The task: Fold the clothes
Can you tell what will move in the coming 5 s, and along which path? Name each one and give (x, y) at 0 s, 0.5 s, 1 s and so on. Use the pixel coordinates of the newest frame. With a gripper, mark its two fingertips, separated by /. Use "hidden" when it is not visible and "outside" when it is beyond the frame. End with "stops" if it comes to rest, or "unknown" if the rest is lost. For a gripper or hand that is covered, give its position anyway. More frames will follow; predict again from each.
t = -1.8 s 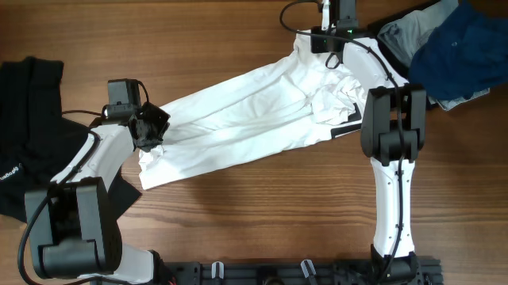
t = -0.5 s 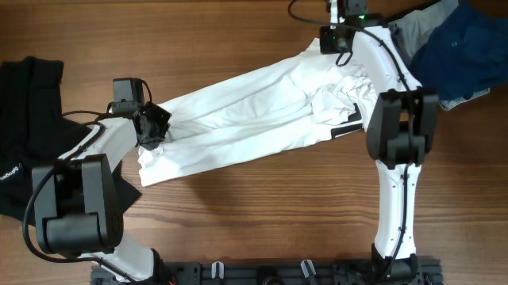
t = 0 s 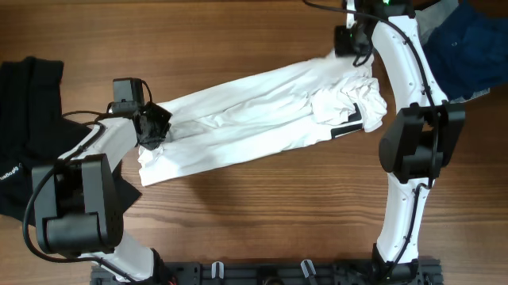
white shirt with black print: (276, 112) (273, 116) (269, 119) (266, 123) (267, 125) (268, 126) (268, 127) (268, 127) (268, 127) (270, 126) (266, 127)
robot's left gripper: (165, 125)/(165, 125) (167, 125)/(167, 125) (169, 126)/(169, 126) (168, 123)/(168, 123) (169, 147)/(169, 147) (158, 147)/(165, 135) (154, 164)/(174, 132) (154, 171)/(168, 141) (132, 174)/(143, 146) (154, 156)/(160, 134) (180, 152)/(180, 152)
robot's right gripper: (346, 53)/(346, 53) (346, 94)/(346, 94) (332, 116)/(349, 118) (329, 75)/(357, 79) (335, 72)/(351, 73) (324, 69)/(360, 73) (359, 61)/(389, 75) (353, 66)/(382, 79) (352, 66)/(381, 80) stops

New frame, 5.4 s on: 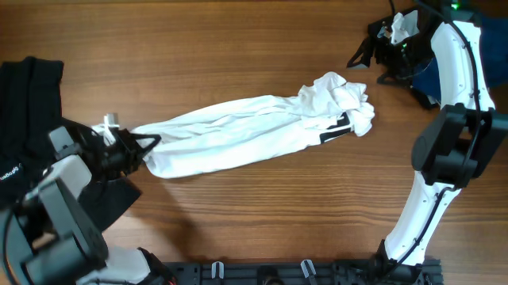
white shirt with black print: (258, 129) (263, 126) (277, 123) (284, 122) stops
robot's left gripper: (157, 138)/(157, 138) (185, 128)/(185, 128) (222, 112)/(222, 112) (246, 113)/(247, 113) (270, 114)/(284, 107) (281, 90)/(304, 80) (227, 133)/(259, 119) (216, 130)/(248, 117) (224, 127)/(249, 117) (243, 121)/(243, 121) (250, 92)/(267, 86)

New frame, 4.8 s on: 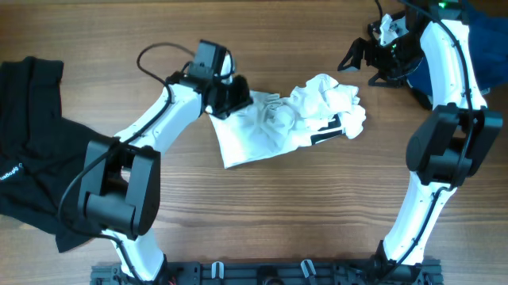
white shirt with black print: (286, 120) (286, 120) (286, 120) (292, 116) (302, 110) (305, 106) (280, 115) (266, 120) stops
robot's left gripper: (252, 100)/(252, 100) (249, 106)/(279, 95) (246, 112)/(276, 100) (219, 102)/(249, 87) (195, 94)/(226, 77) (193, 94)/(224, 77) (193, 96)/(224, 79) (193, 101)/(224, 85) (182, 100)/(214, 83) (172, 100)/(203, 82) (172, 103)/(203, 85)
robot's right gripper: (340, 69)/(368, 82) (346, 69)/(375, 82) (347, 102)/(371, 119) (316, 98)/(336, 106) (335, 106)/(336, 106) (359, 81)/(360, 82) (287, 103)/(288, 103) (272, 107)/(273, 107) (243, 123)/(265, 117) (247, 119)/(266, 112) (228, 138)/(254, 127)

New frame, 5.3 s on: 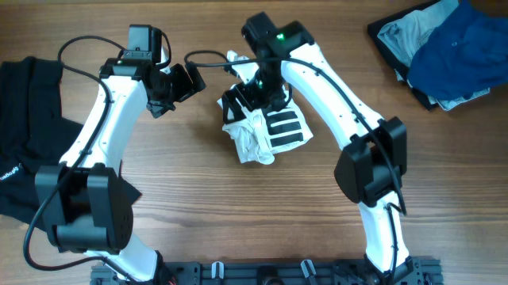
white shirt with black print: (265, 121) (265, 121) (265, 121) (259, 119) (253, 116) (256, 105) (295, 69) (324, 46) (352, 25) (400, 13) (447, 7)
robot's left gripper: (172, 103)/(203, 85) (172, 104)/(203, 86) (172, 106)/(203, 87) (172, 107)/(203, 88) (172, 107)/(203, 88) (172, 107)/(203, 88) (172, 107)/(203, 88) (176, 102)/(206, 83) (180, 102)/(209, 82) stops
robot's right gripper: (226, 121)/(254, 107) (283, 80)/(315, 83) (286, 108)/(310, 112) (282, 117)/(301, 121) (268, 132)/(269, 132) (272, 114)/(274, 114) (314, 67)/(318, 66) (332, 41)/(337, 40) (370, 22)/(374, 22) (417, 2)/(422, 2) outside

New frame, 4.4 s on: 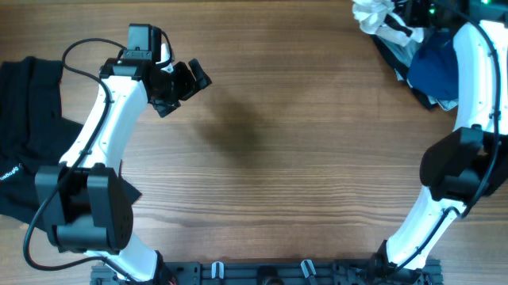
white shirt with black print: (391, 14) (438, 9) (399, 22) (370, 35) hidden hidden (471, 13) (456, 31) (471, 50) (476, 54) (475, 54)
dark blue garment: (461, 54) (461, 54) (461, 54) (461, 54) (461, 54) (461, 54) (461, 55) (461, 59) (466, 64) stops
robot's left gripper: (180, 102)/(210, 82) (181, 105)/(209, 82) (185, 105)/(212, 81) (186, 105)/(213, 81) (187, 104)/(213, 80) (189, 104)/(215, 80) (191, 102)/(216, 77) (191, 101)/(216, 76) (191, 98)/(216, 73) stops
robot's right gripper: (409, 6)/(414, 6) outside (423, 15)/(427, 14) (383, 42)/(385, 40) outside outside (506, 17)/outside (457, 44)/(461, 44) (502, 72)/(505, 75) (487, 67)/(491, 69) (462, 70)/(498, 88)

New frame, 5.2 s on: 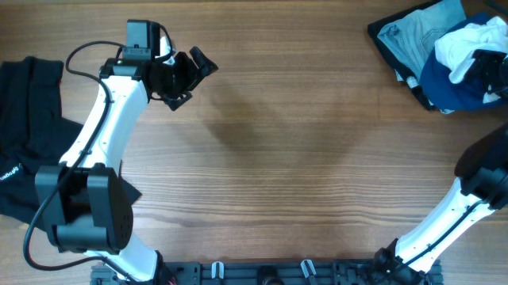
robot's left gripper: (192, 94)/(216, 69) (192, 92)/(216, 67) (192, 92)/(216, 67) (192, 93)/(216, 68) (192, 93)/(216, 68) (184, 86)/(210, 63) (177, 84)/(203, 61) stops
robot's right gripper: (473, 79)/outside (442, 49)/(487, 56) (456, 37)/(497, 47) (437, 52)/(469, 67) (434, 17)/(473, 29) (488, 2)/outside (499, 9)/outside (478, 3)/outside (476, 6)/outside (479, 4)/outside outside

